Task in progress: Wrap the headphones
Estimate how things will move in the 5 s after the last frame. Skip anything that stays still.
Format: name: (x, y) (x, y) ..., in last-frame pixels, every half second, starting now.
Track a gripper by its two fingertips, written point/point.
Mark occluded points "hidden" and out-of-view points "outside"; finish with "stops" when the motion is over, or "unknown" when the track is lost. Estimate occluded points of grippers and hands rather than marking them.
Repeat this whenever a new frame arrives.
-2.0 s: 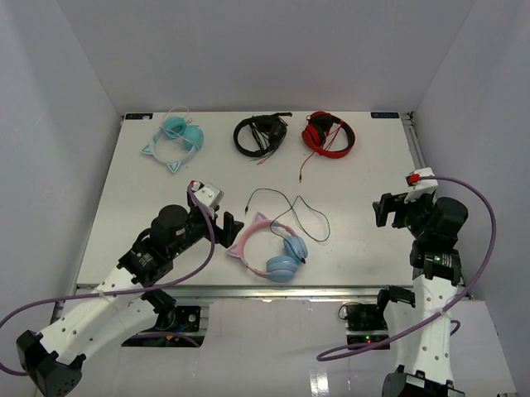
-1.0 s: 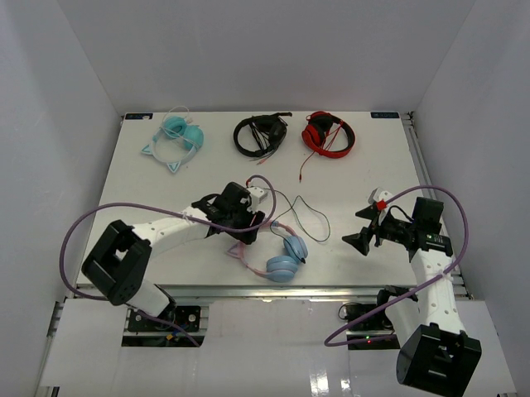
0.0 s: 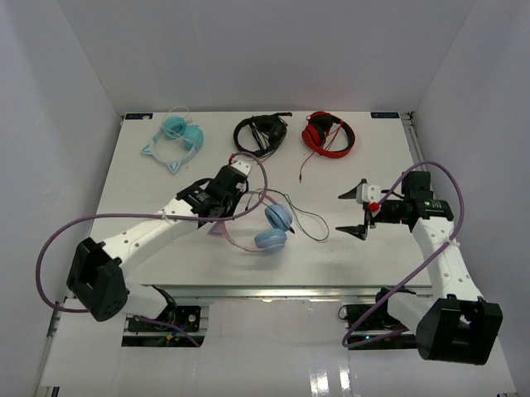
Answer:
pink and blue cat-ear headphones with black cable: (258, 222) (236, 197) (251, 160) (262, 142) (265, 124) (267, 102) (267, 100) (257, 98) (262, 127) (270, 164) (278, 200)
robot's left gripper: (225, 207)/(226, 207) (194, 183)/(195, 183) (207, 152)/(207, 152) (220, 135)/(221, 135) (223, 124)/(224, 124) (225, 108)/(225, 108) (227, 107)/(227, 106) (219, 108)/(219, 107) (206, 113)/(207, 113) (218, 174)/(219, 174) (246, 190)/(247, 190)
robot's right gripper: (334, 227)/(337, 198) (303, 195)/(306, 166) (288, 195)/(294, 174) (277, 191)/(283, 172) (264, 189)/(269, 172) (257, 186)/(265, 170) (251, 182)/(257, 168) (259, 182)/(259, 182) (277, 224)/(277, 224) (307, 173)/(307, 172) (305, 170)/(306, 169)

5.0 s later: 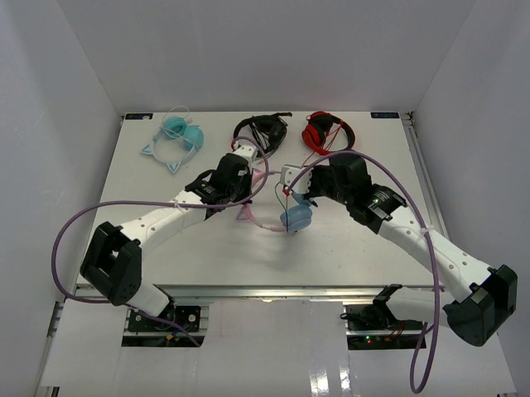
pink and blue cat-ear headphones with black cable: (278, 203) (279, 209) (283, 206) (287, 192) (289, 168) (281, 152) (267, 140) (275, 162) (288, 209) (289, 230) (288, 235)
robot's left gripper: (248, 192)/(249, 192) (250, 194)/(250, 194) (256, 196)/(256, 196) (257, 181)/(258, 181) (254, 161)/(255, 161) (250, 148)/(250, 148) (230, 144)/(230, 144) (237, 171)/(238, 171) (265, 203)/(265, 203) (265, 219)/(265, 219) (262, 222)/(263, 222)
robot's right gripper: (306, 170)/(307, 170) (315, 172)/(316, 172) (297, 181)/(297, 181) (292, 185)/(296, 175) (289, 201)/(293, 183) (282, 187)/(282, 185) (276, 204)/(277, 204) (297, 191)/(297, 191) (300, 196)/(299, 193) (304, 204)/(304, 184) (307, 205)/(309, 181)

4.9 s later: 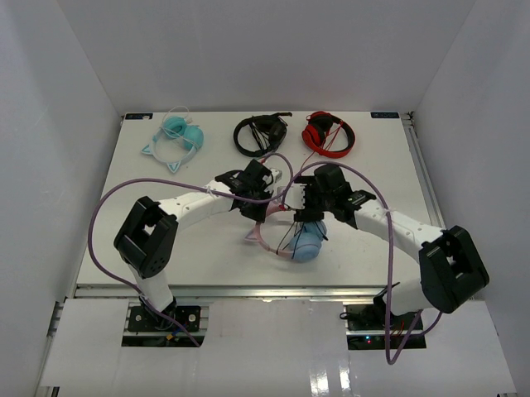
pink and blue cat-ear headphones with black cable: (289, 234) (285, 240) (284, 241) (284, 241) (284, 241) (285, 239) (285, 228) (282, 214) (279, 204) (282, 206) (291, 200)
robot's left gripper: (263, 221)/(263, 221) (260, 226)/(261, 226) (259, 226)/(259, 226) (261, 226)/(261, 226) (262, 227)/(262, 227) (261, 225)/(262, 225) (264, 211)/(265, 211) (251, 198)/(252, 198) (252, 196)/(253, 196) (244, 189)/(265, 194) (229, 195)/(252, 205)
robot's right gripper: (306, 207)/(307, 183) (307, 212)/(304, 187) (302, 212)/(297, 188) (273, 244)/(264, 232) (262, 242)/(257, 238) (272, 218)/(272, 217) (308, 198)/(308, 198) (294, 183)/(294, 183) (293, 182)/(295, 178) (298, 175)/(308, 156) (316, 178)/(329, 159)

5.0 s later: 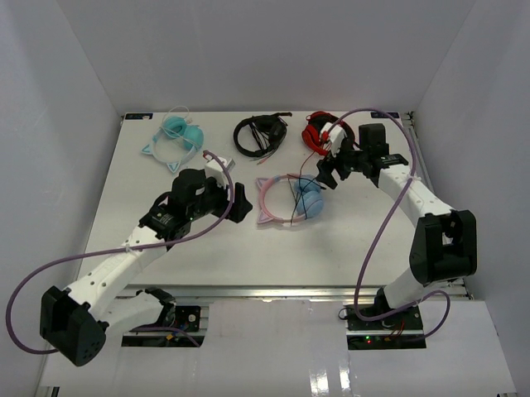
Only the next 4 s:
robot's left gripper: (229, 195)/(252, 205) (228, 208)/(249, 219) (226, 218)/(246, 229) stops
robot's right gripper: (316, 178)/(329, 159) (312, 173)/(326, 158) (320, 212)/(320, 186) (325, 234)/(323, 222) (323, 208)/(323, 208) (297, 195)/(296, 194) (294, 187)/(291, 170) (292, 173)/(293, 152) (301, 175)/(312, 153)

